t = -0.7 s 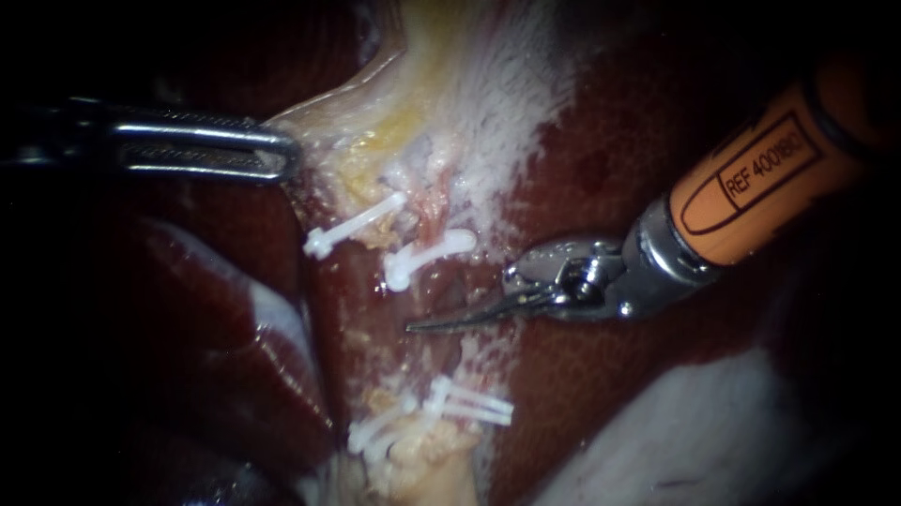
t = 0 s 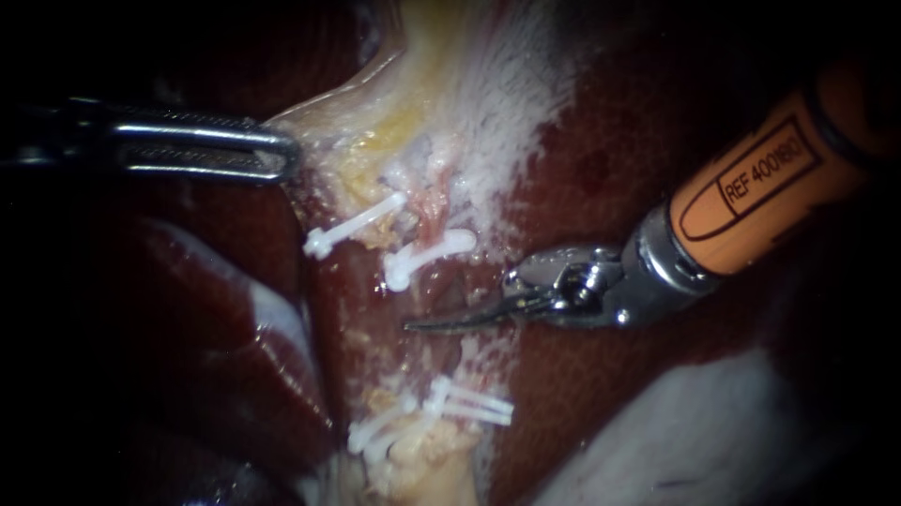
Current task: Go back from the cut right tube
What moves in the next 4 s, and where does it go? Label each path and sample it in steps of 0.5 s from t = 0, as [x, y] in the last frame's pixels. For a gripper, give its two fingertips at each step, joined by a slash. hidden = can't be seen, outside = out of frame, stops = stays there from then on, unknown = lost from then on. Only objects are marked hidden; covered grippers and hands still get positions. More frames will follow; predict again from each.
yellowish gallbladder with white clips: [397, 132] [397, 132] [397, 132] [401, 136] [405, 139] [410, 142] [425, 145] [440, 146] [439, 146]
left gripper: [298, 149]/[294, 171] [298, 150]/[294, 172] [298, 150]/[294, 173] [303, 158]/[299, 180] [308, 163]/[304, 186] [318, 170]/[314, 193] [360, 197]/[355, 218] [407, 226]/[400, 245] [405, 226]/[398, 245]
right gripper: [405, 325]/[410, 330] [421, 321]/[429, 343] [436, 318]/[448, 356] [521, 275]/[544, 333] [587, 219]/[624, 298] [557, 221]/[587, 307] [562, 224]/[591, 311] [570, 224]/[599, 310] [570, 225]/[600, 311]

